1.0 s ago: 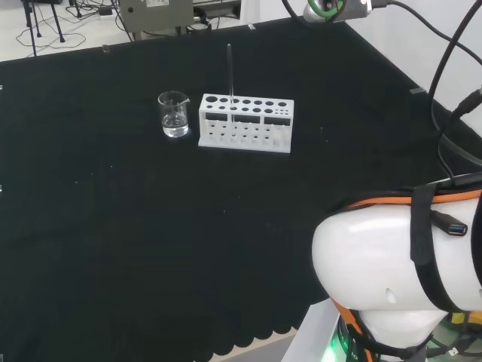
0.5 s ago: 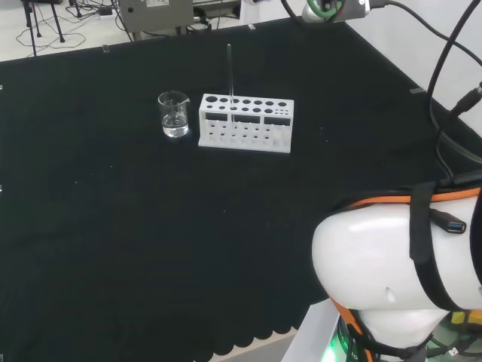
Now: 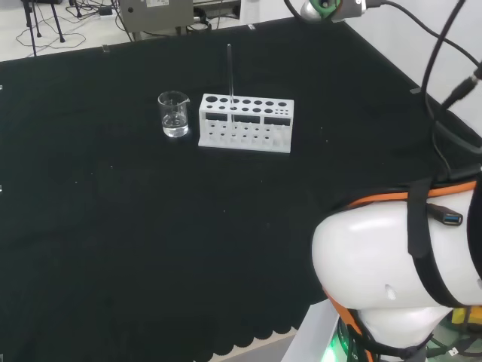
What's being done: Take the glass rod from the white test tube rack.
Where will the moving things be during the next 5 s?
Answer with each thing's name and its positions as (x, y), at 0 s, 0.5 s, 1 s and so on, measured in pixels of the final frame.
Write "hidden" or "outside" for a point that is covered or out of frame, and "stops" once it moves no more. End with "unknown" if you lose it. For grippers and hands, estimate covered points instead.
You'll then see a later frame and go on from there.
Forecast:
robot's hand: outside outside outside outside outside (229, 6) (225, 26) (227, 42) (229, 58) (230, 65) (228, 64)

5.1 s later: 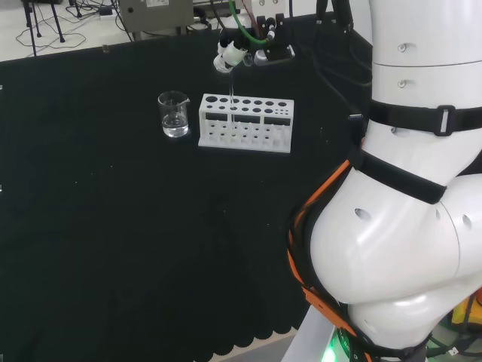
clear glass rod: (231, 90) (230, 90) (230, 90) (230, 90) (230, 90) (230, 90) (230, 90) (230, 83) (230, 77) (230, 67) (230, 52)
robot's hand: (227, 64) (228, 65) (229, 58) (227, 56) (230, 58) (234, 59) (231, 59) (221, 58) (225, 48) (224, 29) (227, 14)

